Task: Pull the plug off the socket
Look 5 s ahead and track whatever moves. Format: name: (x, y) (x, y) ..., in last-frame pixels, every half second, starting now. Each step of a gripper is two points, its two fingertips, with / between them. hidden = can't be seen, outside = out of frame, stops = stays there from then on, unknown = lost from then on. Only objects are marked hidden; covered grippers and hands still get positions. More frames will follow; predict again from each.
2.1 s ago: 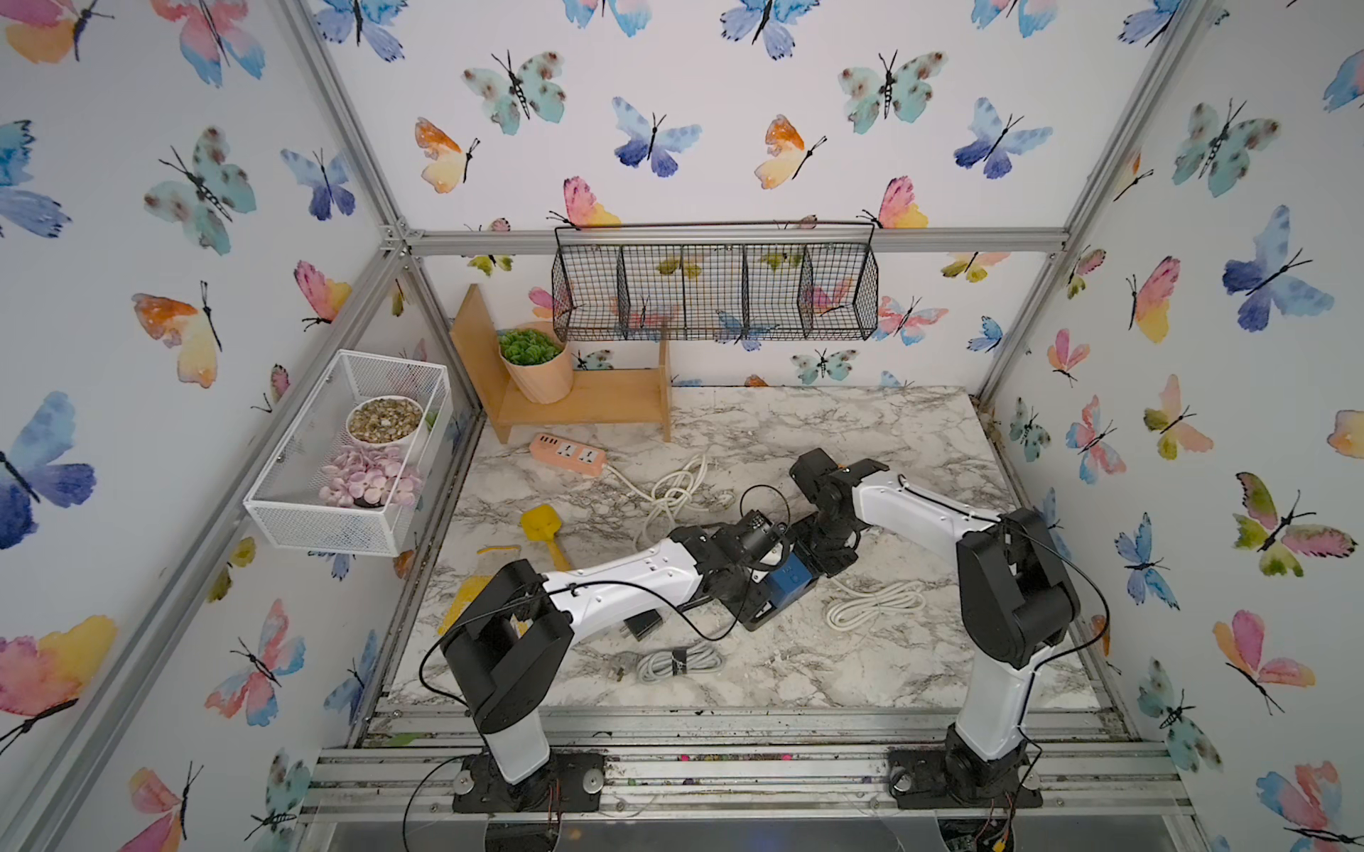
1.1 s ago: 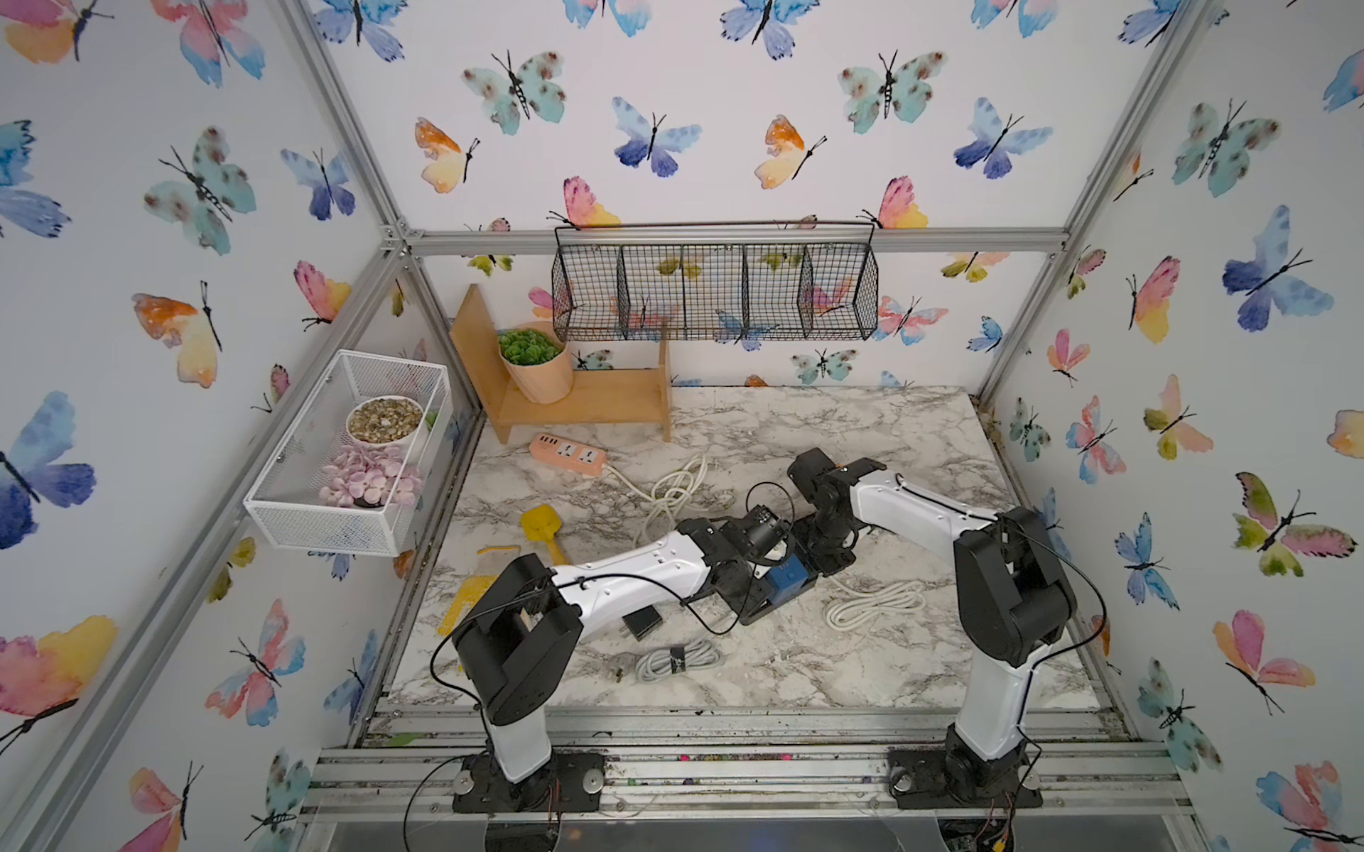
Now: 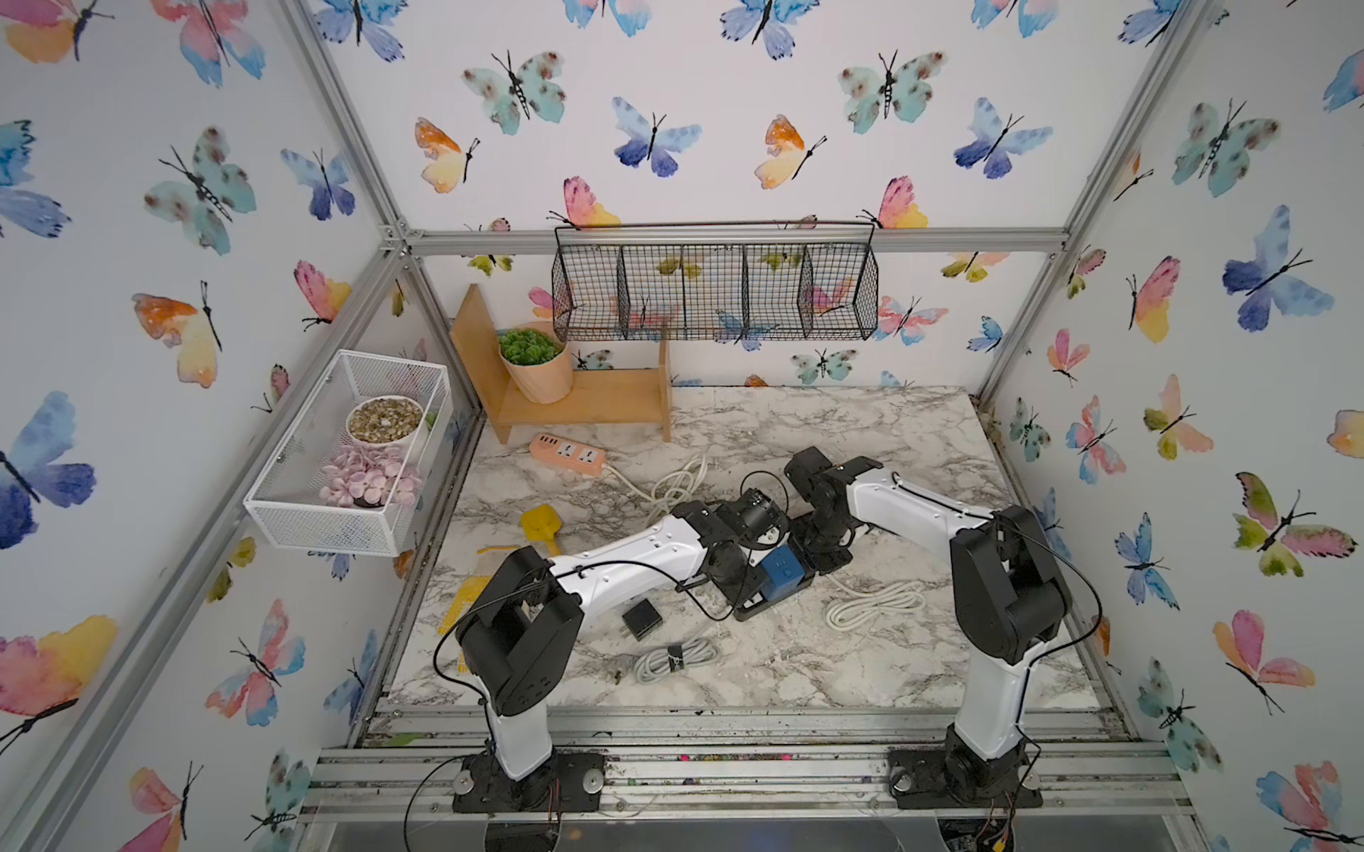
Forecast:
left gripper: (737, 581)/(754, 599) (739, 585)/(757, 602) (725, 569)/(742, 586) (693, 548)/(713, 562) (665, 563)/(684, 574) (664, 557)/(682, 575) (704, 561)/(724, 584) (748, 566)/(771, 595) (757, 566)/(781, 596) stops

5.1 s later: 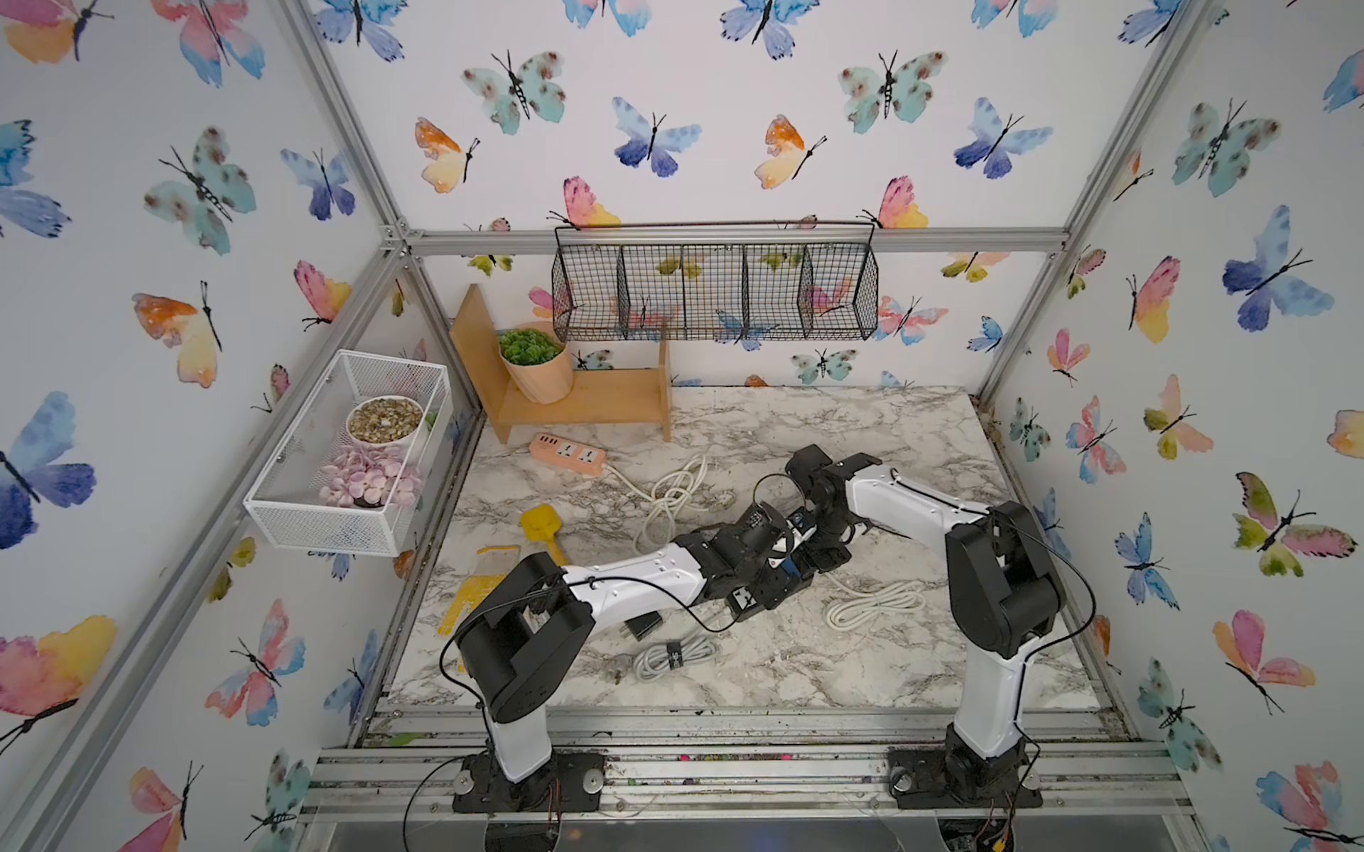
blue cube adapter: (782, 571) (780, 575) (780, 575) (780, 573) (780, 573) (779, 572) (780, 574) (781, 568) (767, 535) (741, 506) (721, 513)
left gripper: (763, 564)/(789, 594) (763, 567)/(784, 599) (763, 566)/(785, 597) (763, 564)/(786, 594) (763, 564)/(786, 594) (762, 561)/(784, 593) (763, 563)/(785, 594) (763, 558)/(785, 588) (750, 527)/(773, 559) (729, 496)/(749, 531) (714, 497)/(727, 535)
right gripper: (795, 552)/(818, 573) (795, 552)/(818, 573) (795, 552)/(818, 573) (795, 552)/(818, 573) (795, 552)/(818, 573) (795, 552)/(818, 573) (795, 552)/(818, 573) (795, 552)/(818, 573) (786, 549)/(811, 570) (774, 531)/(803, 555) (778, 515)/(808, 542)

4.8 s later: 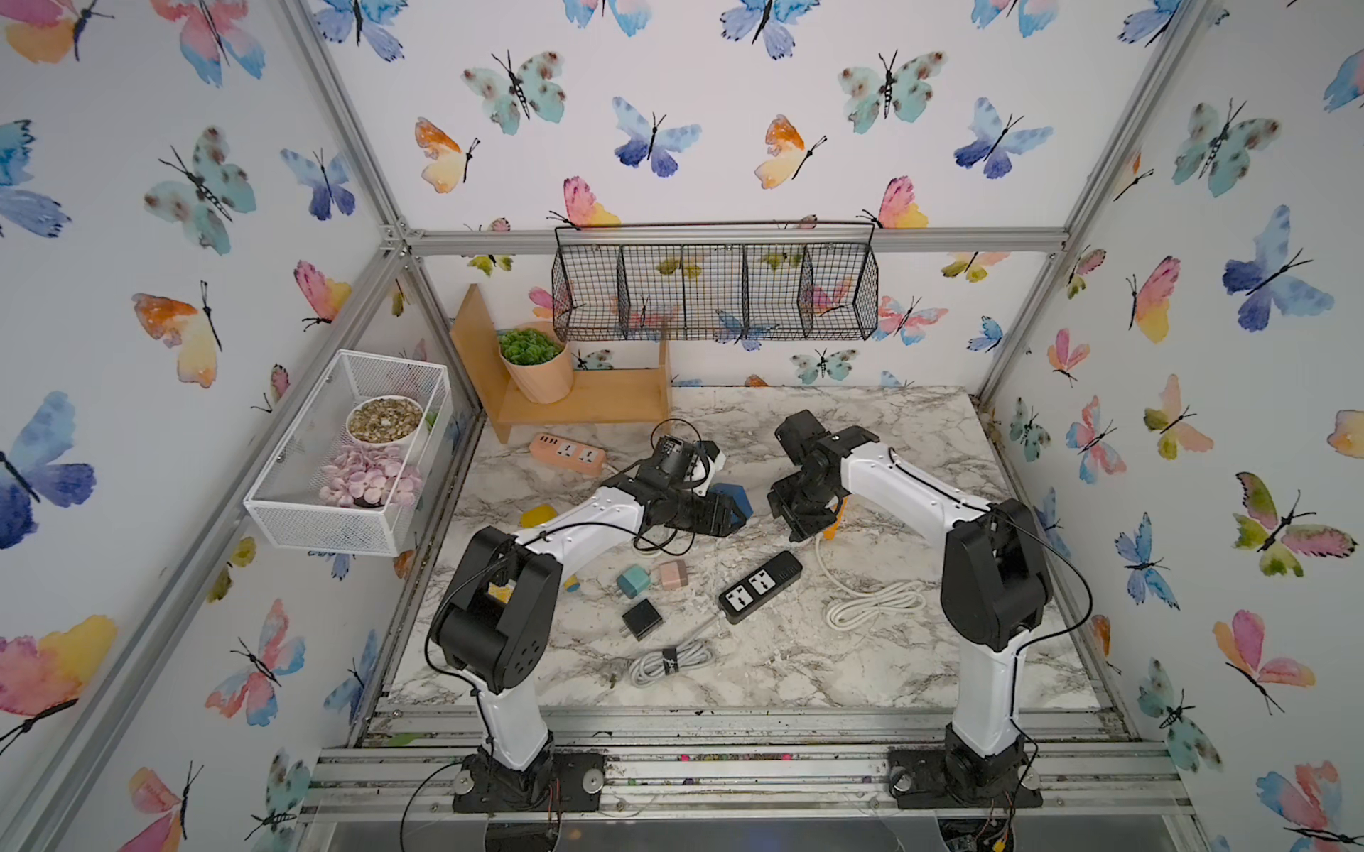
blue cube adapter: (729, 505) (713, 522) (707, 525) (711, 516) (723, 520) (723, 520) (723, 520) (723, 520) (723, 520) hidden (723, 520)
black power strip: (759, 586) (759, 586) (759, 586) (759, 586) (759, 586) (759, 586) (759, 585) (763, 578) (780, 552) (764, 505) (733, 453)
left gripper: (720, 490)/(735, 528) (707, 504)/(718, 543) (702, 506)/(711, 544) (702, 494)/(712, 536) (710, 500)/(716, 539) (746, 546)/(756, 579) (707, 623)/(725, 646) (715, 614)/(729, 631) (738, 571)/(751, 586) (725, 509)/(738, 523) (697, 465)/(710, 478)
right gripper: (771, 515)/(801, 541) (785, 514)/(816, 542) (793, 512)/(827, 543) (796, 512)/(833, 544) (807, 516)/(847, 547) (815, 518)/(858, 547) (821, 522)/(863, 548) stops

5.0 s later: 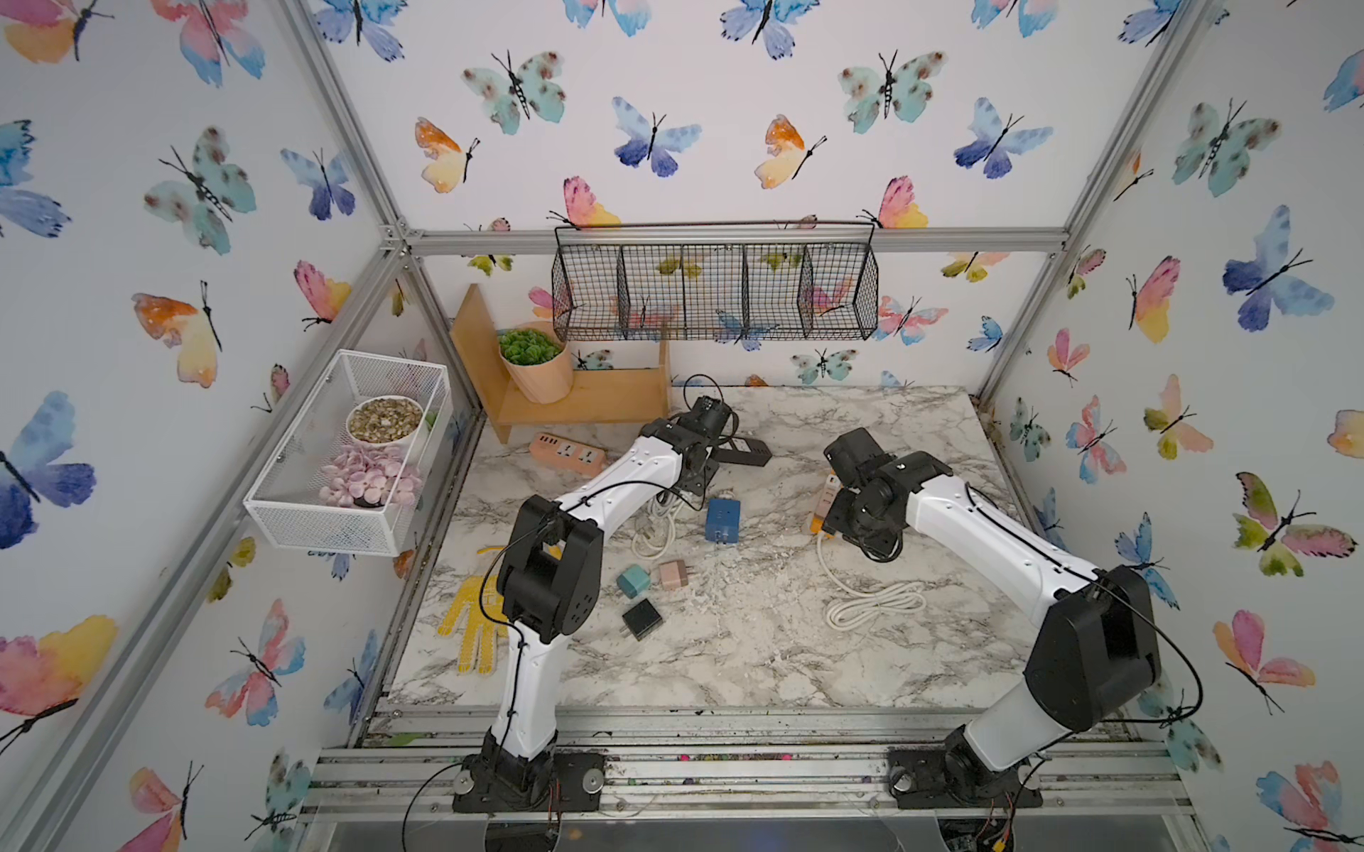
orange power strip: (833, 503) (833, 503) (833, 503) (831, 501) (831, 498) (821, 505) (797, 514) stops
pink charger plug: (823, 505) (823, 505) (823, 505) hidden hidden hidden hidden hidden (776, 522) hidden hidden
left gripper: (695, 462)/(708, 475) (699, 473)/(712, 486) (688, 475)/(714, 490) (682, 469)/(710, 481) (690, 473)/(720, 484) (686, 488)/(716, 498) (685, 500)/(715, 511) (700, 510)/(723, 526) (755, 509)/(751, 544) (784, 519)/(780, 552) (780, 518)/(791, 543)
right gripper: (825, 528)/(865, 552) (825, 530)/(865, 554) (825, 535)/(865, 558) (812, 539)/(846, 547) (810, 532)/(838, 541) (791, 535)/(818, 545) (767, 542)/(795, 552) (768, 532)/(798, 544) (803, 483)/(837, 504) stops

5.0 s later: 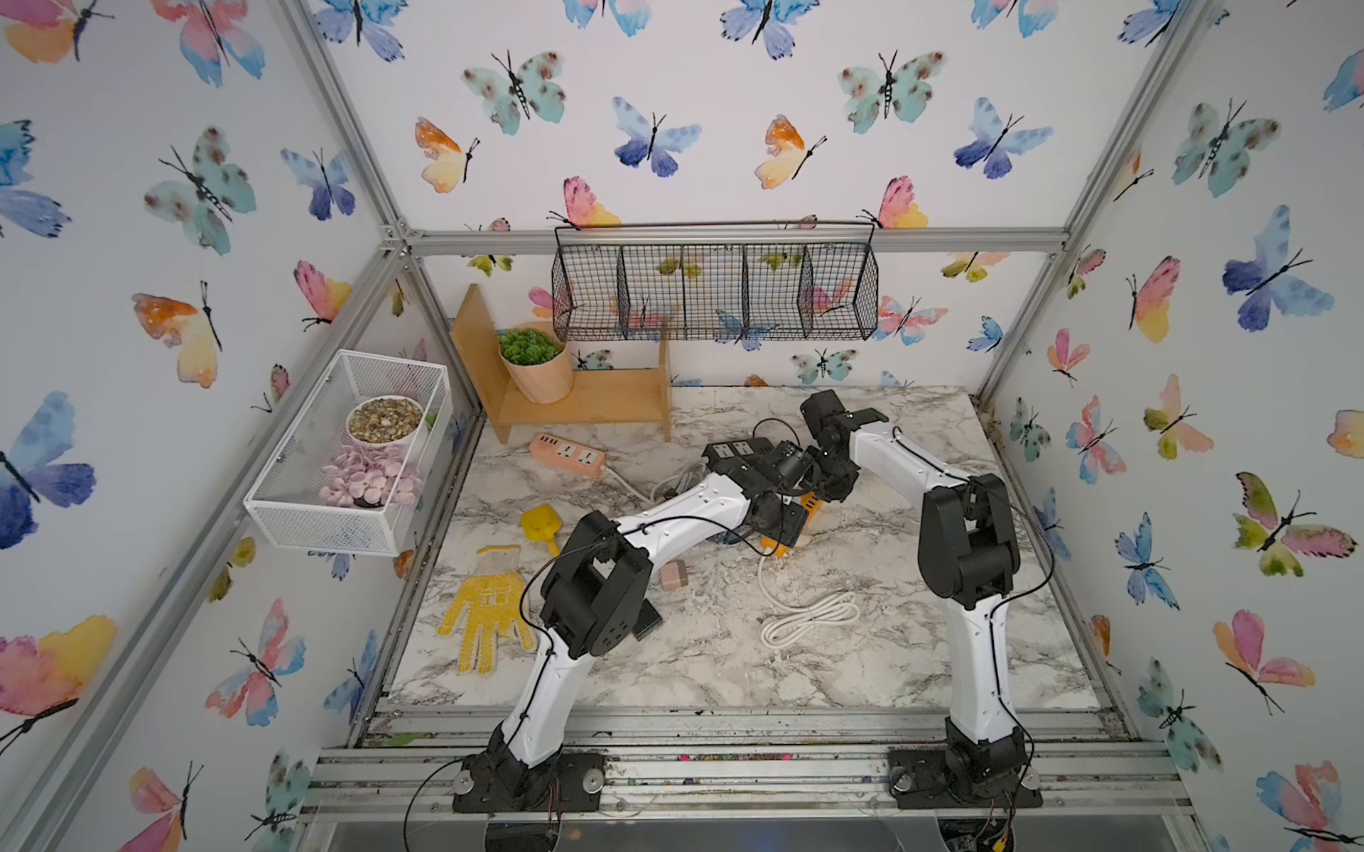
left gripper: (780, 518)/(791, 543) (774, 520)/(786, 541) (774, 524)/(786, 541) (774, 524)/(786, 541) (774, 524)/(786, 541) (771, 520)/(784, 537) (774, 515)/(786, 532) (780, 524)/(793, 541) (763, 521)/(765, 541) (735, 542)/(733, 563) (720, 575)/(716, 596)

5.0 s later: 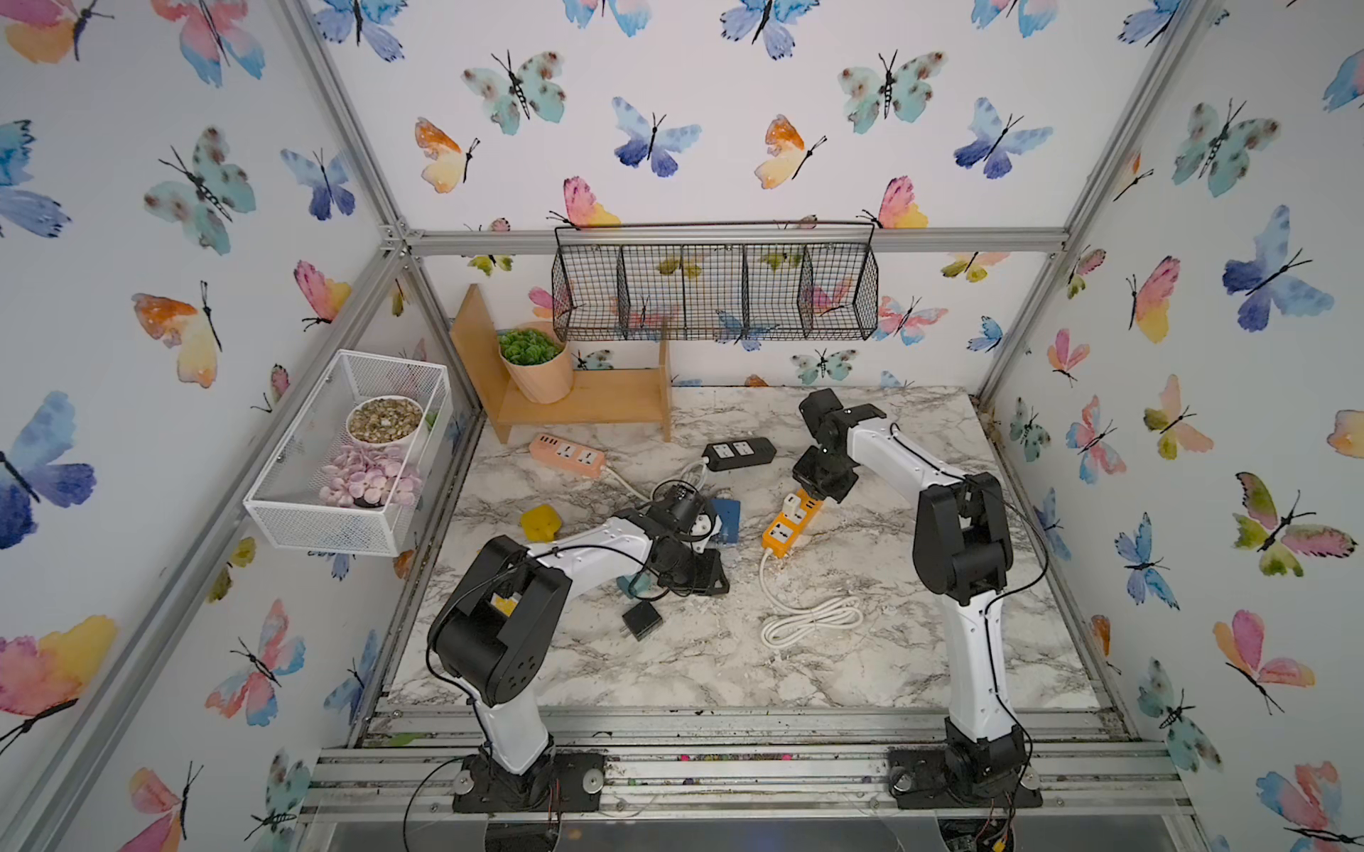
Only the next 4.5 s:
left gripper: (720, 575)/(716, 596) (716, 586)/(714, 607) (716, 575)/(714, 609) (736, 511)/(733, 545) (780, 505)/(791, 534) (794, 504)/(809, 530) stops

